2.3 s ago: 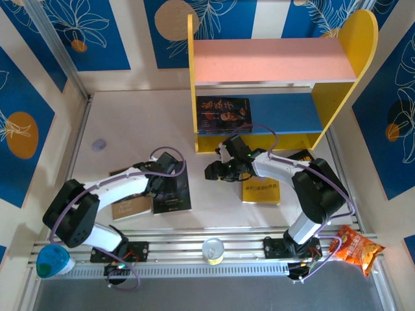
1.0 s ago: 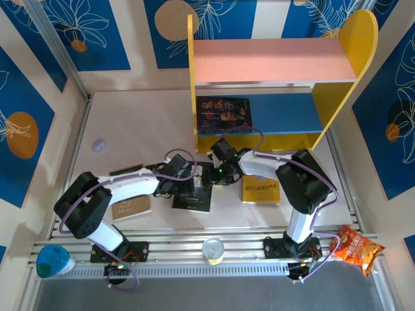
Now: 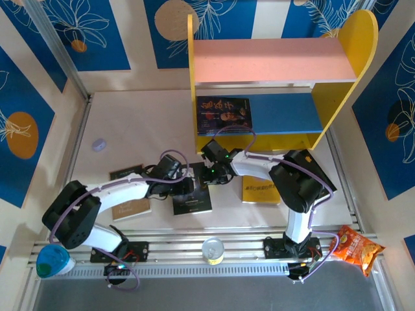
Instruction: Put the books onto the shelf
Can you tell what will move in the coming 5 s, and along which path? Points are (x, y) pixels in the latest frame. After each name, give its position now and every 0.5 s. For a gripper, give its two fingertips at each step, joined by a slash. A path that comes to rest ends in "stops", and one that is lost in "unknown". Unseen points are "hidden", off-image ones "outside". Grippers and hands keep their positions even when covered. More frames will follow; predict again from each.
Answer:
black book with white title: (191, 188) (192, 186) (190, 185) (185, 185) (182, 184) (176, 173) (157, 150) (147, 135) (148, 134) (150, 136) (152, 137)
robot's left gripper: (176, 190)/(192, 188) (177, 192)/(192, 189) (190, 178)/(202, 176) (177, 177)/(192, 175) (174, 180)/(181, 179) (173, 174)/(175, 173) (149, 147)/(152, 146) (140, 137)/(142, 136) (145, 138)/(146, 136) stops
robot's right gripper: (202, 183)/(206, 183) (202, 182)/(206, 182) (193, 179)/(197, 178) (193, 180)/(197, 179) (192, 180)/(197, 179) (197, 178)/(205, 177) (189, 164)/(198, 168) (178, 154)/(185, 161) (174, 148)/(181, 156) (172, 148)/(174, 155) (176, 147)/(177, 150)

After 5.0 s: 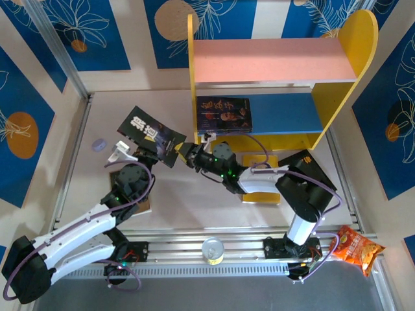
black book with white title: (152, 137) (163, 145) (190, 145) (219, 142) (238, 129) (241, 118) (239, 113) (235, 110) (231, 112) stops
robot's left gripper: (146, 140)/(148, 137) (130, 148)/(137, 140) (123, 151)/(131, 142) (124, 149)/(134, 140) (137, 124)/(154, 118) (145, 127)/(163, 125) (145, 127)/(164, 125) (145, 126)/(164, 124) (146, 126)/(165, 124) (146, 126)/(165, 124) (156, 126)/(175, 125)
robot's right gripper: (176, 147)/(177, 150) (189, 147)/(189, 148) (213, 152)/(214, 152) (245, 144)/(245, 144) (265, 128)/(265, 129) (266, 118)/(266, 118) (264, 109)/(264, 110) (258, 107)/(259, 108) (253, 106)/(255, 112) (253, 109)/(257, 115) (256, 110)/(259, 113)

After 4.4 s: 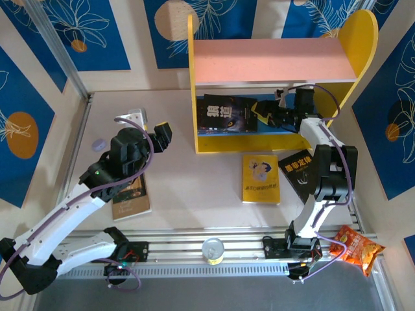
robot's left gripper: (146, 126)/(165, 123) (153, 125)/(172, 124) (168, 127)/(186, 128) stops
robot's right gripper: (252, 109)/(257, 115) (256, 110)/(259, 113) (253, 113)/(257, 116) (248, 108)/(252, 111) (245, 108)/(249, 110) (248, 107)/(253, 110) (250, 110)/(254, 113) (248, 110)/(252, 113) (245, 110)/(249, 112) (239, 111)/(244, 113) (238, 112)/(243, 114)

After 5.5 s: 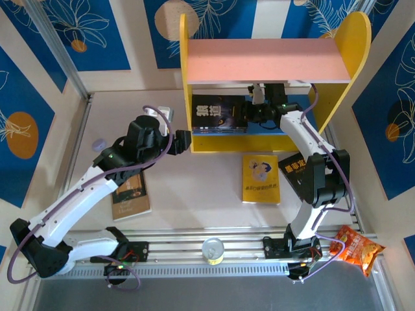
robot's left gripper: (169, 130)/(188, 132) (169, 130)/(187, 133) (170, 131)/(188, 134) (170, 131)/(189, 134) (171, 131)/(189, 134) (170, 140)/(188, 142) (169, 144)/(187, 145) (169, 144)/(187, 146) (170, 144)/(187, 146) (170, 144)/(187, 145) (170, 153)/(187, 154)
robot's right gripper: (233, 113)/(239, 114) (232, 115)/(238, 115) (236, 115)/(243, 117) (244, 113)/(251, 114) (262, 127)/(269, 129) (267, 141)/(275, 144) (272, 139)/(279, 143) (273, 133)/(280, 138) (272, 133)/(278, 138) (272, 130)/(278, 135) (268, 142)/(275, 146)

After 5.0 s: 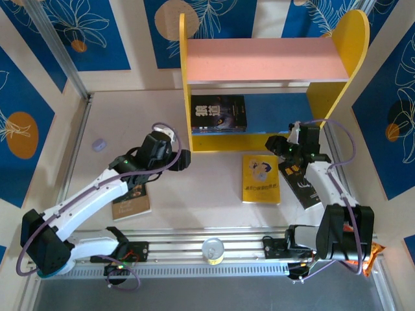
yellow book: (261, 179) (261, 179) (261, 179) (261, 179) (261, 179) (261, 179) (256, 179) (232, 178) (214, 178) stops
robot's left gripper: (170, 153)/(187, 155) (173, 166)/(188, 166) (176, 167)/(190, 167) (176, 168)/(191, 167) (177, 168)/(191, 168) (178, 170)/(192, 169) (179, 170)/(194, 169) (180, 171)/(194, 170) (181, 174)/(195, 174) (187, 185)/(200, 185) (190, 190)/(202, 190)
robot's right gripper: (268, 142)/(275, 146) (268, 164)/(279, 171) (266, 168)/(278, 175) (248, 170)/(260, 177) (244, 168)/(257, 174) (266, 170)/(280, 177) (264, 174)/(275, 180) (236, 180)/(247, 182) (221, 180)/(233, 182) (224, 177)/(235, 179) (222, 177)/(232, 178)

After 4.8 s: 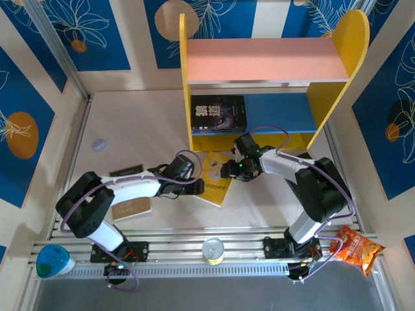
yellow book: (214, 178) (211, 179) (210, 179) (207, 180) (205, 180) (202, 179) (202, 178) (202, 178) (202, 176) (202, 174) (202, 167)
robot's left gripper: (189, 189)/(202, 188) (191, 194)/(204, 194) (190, 189)/(203, 189) (189, 186)/(202, 185) (188, 186)/(201, 185) (186, 185)/(198, 184) (186, 182)/(196, 182) (187, 181)/(195, 180) (192, 178)/(196, 178) (195, 177)/(197, 176) (194, 170)/(196, 170)
robot's right gripper: (223, 176)/(234, 178) (218, 175)/(228, 177) (217, 179)/(228, 180) (217, 179)/(227, 180) (216, 180)/(221, 181) (212, 179)/(216, 180) (211, 179)/(216, 179) (210, 179)/(216, 179) (210, 179)/(216, 179) (217, 178)/(226, 179) (230, 166)/(241, 168)

